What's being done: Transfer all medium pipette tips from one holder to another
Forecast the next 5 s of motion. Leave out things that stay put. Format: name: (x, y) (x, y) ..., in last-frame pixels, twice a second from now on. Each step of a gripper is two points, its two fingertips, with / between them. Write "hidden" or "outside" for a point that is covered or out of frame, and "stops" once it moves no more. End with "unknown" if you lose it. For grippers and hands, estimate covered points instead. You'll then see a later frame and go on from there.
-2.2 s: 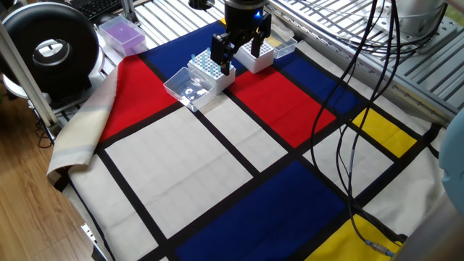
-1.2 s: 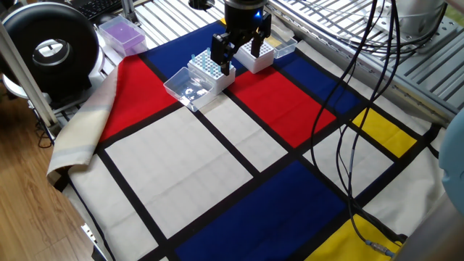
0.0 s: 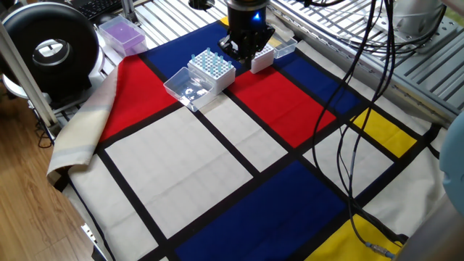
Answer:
gripper: (245, 68)/(245, 68) (245, 69)/(246, 68) (241, 71)/(247, 69) (234, 82)/(260, 70) (242, 79)/(251, 75) (246, 83)/(263, 74) (254, 81)/(260, 78) (252, 72)/(253, 72) (242, 75)/(251, 69) (232, 77)/(241, 72) (221, 77)/(229, 72)

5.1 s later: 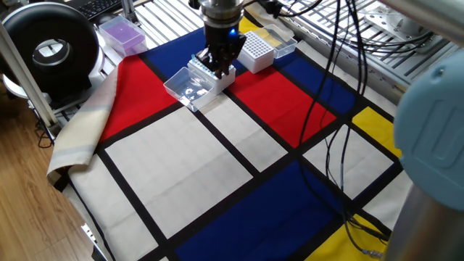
gripper: (218, 77)/(226, 73) (214, 79)/(221, 75) (215, 81)/(221, 77) (214, 82)/(220, 79) (211, 80)/(214, 79) (204, 80)/(208, 79) (199, 82)/(208, 79) (181, 78)/(191, 74) (173, 76)/(175, 76) (173, 74)/(173, 73) (179, 68)/(180, 67)

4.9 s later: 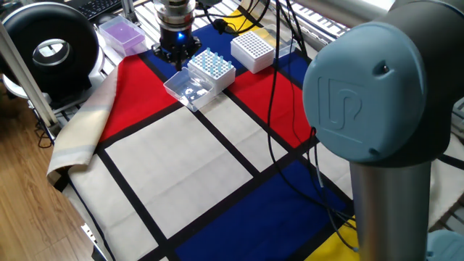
gripper: (177, 69)/(178, 69) (182, 69)/(182, 68) (201, 63)/(202, 63) (219, 58)/(220, 58) (231, 60)/(231, 60) (232, 64)/(239, 59) (231, 66)/(243, 58) (232, 66)/(243, 58) (229, 65)/(239, 58) (226, 65)/(235, 58) (225, 65)/(233, 59)

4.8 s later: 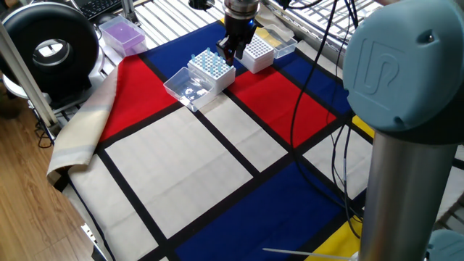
blue pipette tip: (230, 70) (230, 70) (230, 70) (230, 70) (229, 70) (229, 70) (228, 69) (226, 67) (223, 64) (223, 60) (224, 55)
gripper: (228, 65)/(237, 58) (225, 65)/(234, 58) (225, 65)/(233, 59) (224, 65)/(233, 60) (224, 66)/(231, 62) (224, 66)/(230, 63) (229, 65)/(230, 65) (229, 63)/(229, 63) (224, 60)/(225, 60) (220, 58)/(221, 57) (219, 54)/(220, 54)

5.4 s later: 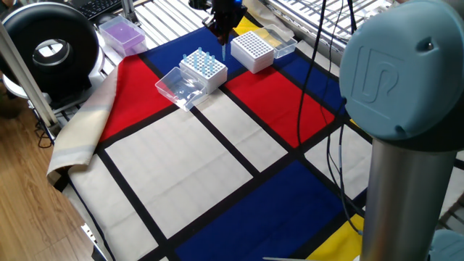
blue pipette tip: (224, 51) (229, 49) (236, 51) (240, 52) (241, 49) (243, 47) (247, 46) (267, 38) (275, 36) stops
gripper: (221, 44)/(221, 43) (232, 41)/(232, 41) (239, 43)/(240, 43) (238, 45)/(238, 45) (238, 42)/(239, 42) (250, 37)/(251, 36) (266, 30)/(267, 29) (272, 29)/(272, 29) (272, 30)/(272, 29) stops

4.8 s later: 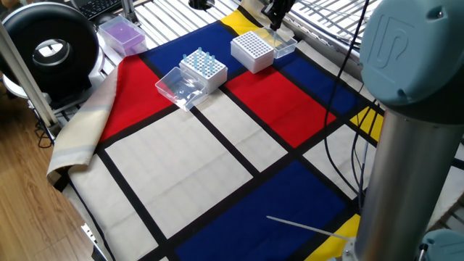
blue pipette tip: (275, 36) (274, 37) (273, 39) (273, 40) (272, 42) (272, 44) (272, 49) (273, 54) stops
gripper: (270, 31)/(270, 31) (269, 32)/(269, 32) (270, 34)/(270, 33) (270, 34)/(270, 34) (269, 35)/(269, 35) (268, 38)/(269, 38) (269, 42)/(271, 40) (269, 45)/(274, 41) (268, 45)/(273, 41) (262, 43)/(268, 38) (244, 45)/(251, 40)

